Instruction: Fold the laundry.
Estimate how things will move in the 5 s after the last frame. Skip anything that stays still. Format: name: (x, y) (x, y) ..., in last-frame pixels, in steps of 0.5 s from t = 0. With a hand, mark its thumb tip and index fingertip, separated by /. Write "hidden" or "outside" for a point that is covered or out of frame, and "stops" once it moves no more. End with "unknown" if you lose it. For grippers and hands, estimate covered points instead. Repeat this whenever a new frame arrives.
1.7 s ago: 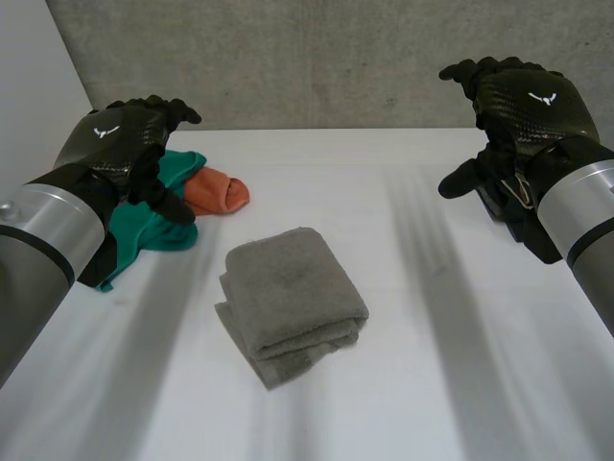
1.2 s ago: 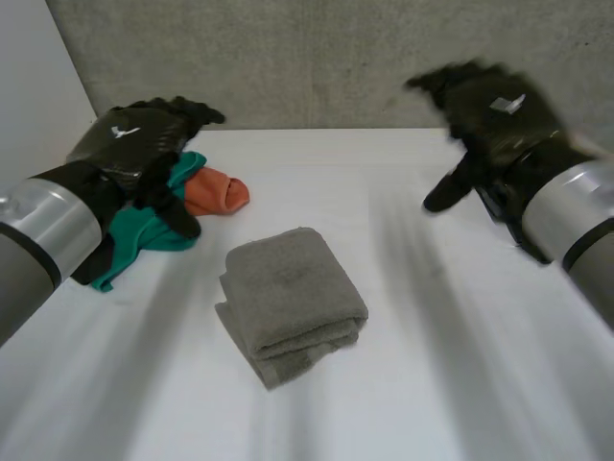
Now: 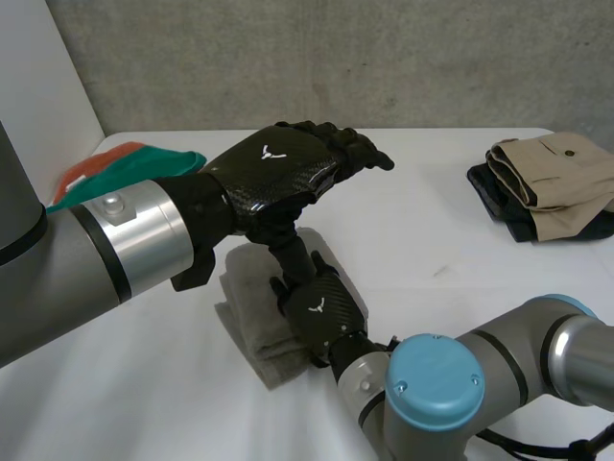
gray towel: (291, 303) (364, 179) (432, 112) (493, 134) (554, 156) (566, 160) stops
green towel: (120, 213) (120, 213) (120, 213) (120, 213) (120, 213) (169, 239) (229, 271) (290, 303) (302, 309) (297, 252) (339, 274)
left robot hand: (307, 279)/(392, 166) (292, 246)/(372, 125) (257, 214)/(323, 92) (191, 183)/(230, 73) (124, 153)/(138, 54) (143, 189)/(157, 96) (184, 242)/(204, 153) (224, 295)/(251, 210) (228, 366)/(248, 281) (216, 190)/(229, 167) (229, 262)/(238, 190)
right robot hand: (309, 353)/(272, 279) (380, 202)/(359, 147) (430, 113)/(416, 60) (449, 118)/(428, 43) (468, 124)/(441, 26) (468, 160)/(439, 62) (463, 205)/(434, 112) (459, 249)/(429, 161) (384, 316)/(356, 238) (365, 193)/(343, 158) (355, 191)/(330, 154)

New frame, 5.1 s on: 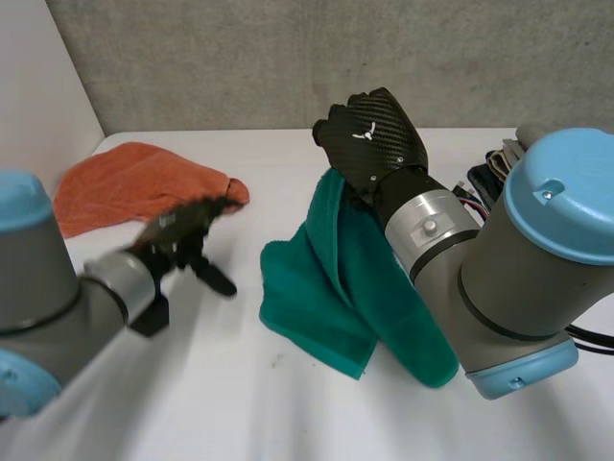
green towel: (350, 283) (324, 273) (298, 263) (269, 293) (267, 315) (278, 289) (279, 239) (261, 163) (262, 172) (282, 256) (282, 250)
left robot hand: (233, 292)/(242, 204) (232, 273)/(241, 202) (231, 254)/(240, 200) (214, 267)/(232, 207) (195, 317)/(218, 257) (175, 298)/(195, 257) (156, 229)/(175, 205) (161, 175)/(177, 149) (167, 209)/(186, 172) (181, 312)/(199, 263) (163, 278)/(168, 240)
right robot hand: (353, 200)/(326, 158) (378, 211)/(352, 170) (403, 221)/(378, 182) (387, 270)/(366, 235) (373, 296)/(355, 262) (406, 254)/(381, 218) (440, 197)/(405, 158) (406, 171)/(379, 130) (386, 210)/(363, 169) (389, 299)/(366, 259) (423, 262)/(399, 223)

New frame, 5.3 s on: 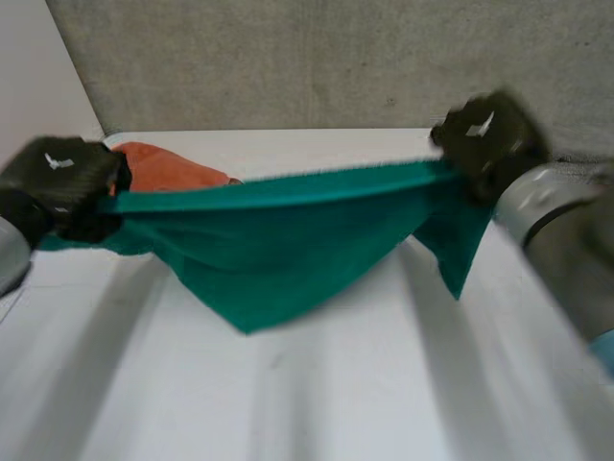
green towel: (276, 235) (312, 264) (317, 239) (321, 213) (317, 257) (313, 301) (305, 307) (305, 306) (399, 311) (374, 318) (347, 323)
left robot hand: (117, 225)/(123, 190) (149, 204)/(164, 184) (141, 200)/(152, 179) (132, 197)/(139, 173) (129, 246)/(141, 220) (125, 296)/(143, 267) (137, 304)/(164, 233) (143, 309)/(171, 224) (142, 306)/(171, 214) (149, 316)/(180, 222) (158, 325)/(189, 230)
right robot hand: (468, 192)/(438, 154) (462, 213)/(441, 189) (463, 240)/(453, 210) (464, 266)/(464, 230) (475, 258)/(466, 227) (485, 249)/(468, 224) (466, 225)/(448, 176) (511, 292)/(490, 251) outside (428, 303)/(399, 254) (400, 326)/(363, 271)

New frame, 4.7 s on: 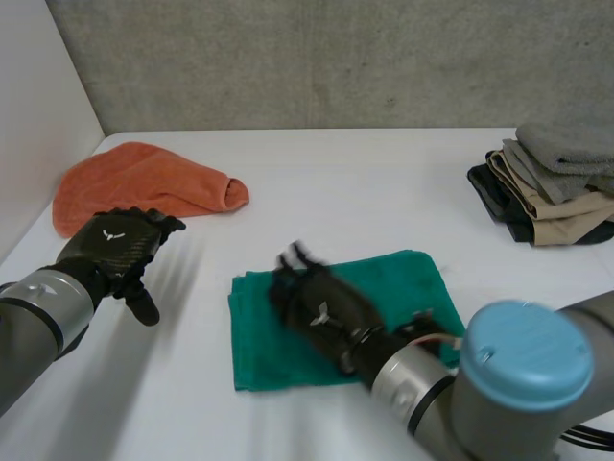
green towel: (347, 323) (347, 323) (347, 323) (336, 322) (293, 331) (301, 332) (296, 330) (291, 327) (291, 316) (298, 297) (407, 240)
left robot hand: (153, 322)/(184, 227) (160, 327)/(192, 232) (171, 337)/(204, 240) (167, 334)/(199, 236) (189, 327)/(222, 226) (243, 387)/(258, 300) (276, 362)/(355, 252) (293, 349)/(391, 232) (288, 335)/(379, 217) (280, 302)/(365, 179) (292, 283)/(373, 154)
right robot hand: (312, 346)/(273, 288) (459, 313)/(422, 259) (455, 352)/(429, 289) (448, 315)/(415, 257) (301, 352)/(252, 258) (344, 368)/(319, 289) (328, 403)/(295, 306) (316, 398)/(280, 305) (310, 373)/(275, 291) (319, 287)/(288, 227) (434, 235)/(415, 184)

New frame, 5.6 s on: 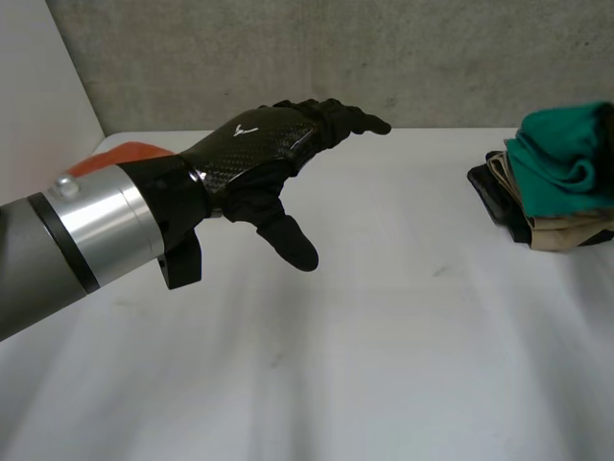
orange towel: (144, 188) (144, 188) (144, 188) (145, 185) (149, 143) (262, 242) (333, 325) (328, 327) (345, 255) (341, 279) (324, 279)
left robot hand: (313, 266)/(390, 130) (314, 218)/(393, 54) (113, 160)/(129, 74) (134, 189)/(144, 150) (144, 104)/(149, 78) (229, 210)/(254, 144) (231, 339)/(267, 251) (200, 339)/(231, 275) (189, 227)/(193, 203) (219, 279)/(224, 254) (211, 268)/(217, 242)
right robot hand: (602, 187)/(600, 144) outside (414, 233)/(374, 148) (434, 271)/(397, 190) (451, 275)/(419, 195) (476, 262)/(453, 179) (436, 323)/(414, 246) (398, 348)/(374, 293) (465, 202)/(442, 161) (425, 199)/(402, 114) (397, 277)/(338, 227)

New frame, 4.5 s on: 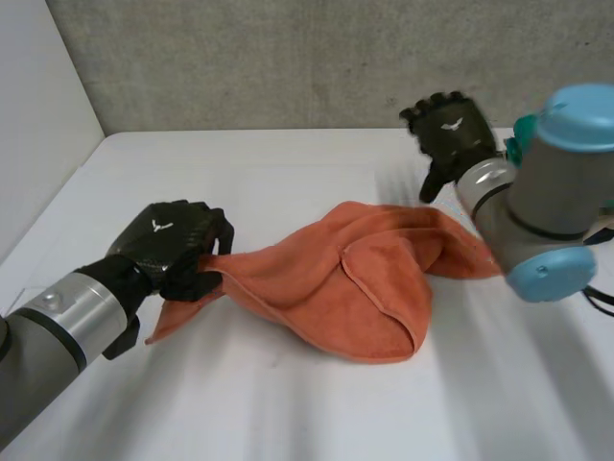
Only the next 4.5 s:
orange towel: (341, 279) (324, 279) (293, 274) (279, 274) (269, 274) (263, 266) (311, 293) (308, 293) (297, 261) (293, 271)
left robot hand: (219, 279)/(224, 254) (211, 268)/(217, 242) (158, 230)/(159, 206) (146, 213)/(148, 188) (136, 198)/(138, 173) (128, 205)/(128, 182) (175, 289)/(178, 267) (160, 294)/(164, 273) (136, 255)/(138, 231) (134, 246)/(140, 225)
right robot hand: (425, 199)/(402, 114) (397, 277)/(338, 227) (432, 187)/(397, 144) (375, 270)/(333, 228) (327, 339)/(283, 302) (370, 294)/(332, 259) (441, 311)/(410, 280) (465, 284)/(420, 247) (501, 203)/(472, 173) (496, 200)/(471, 172)

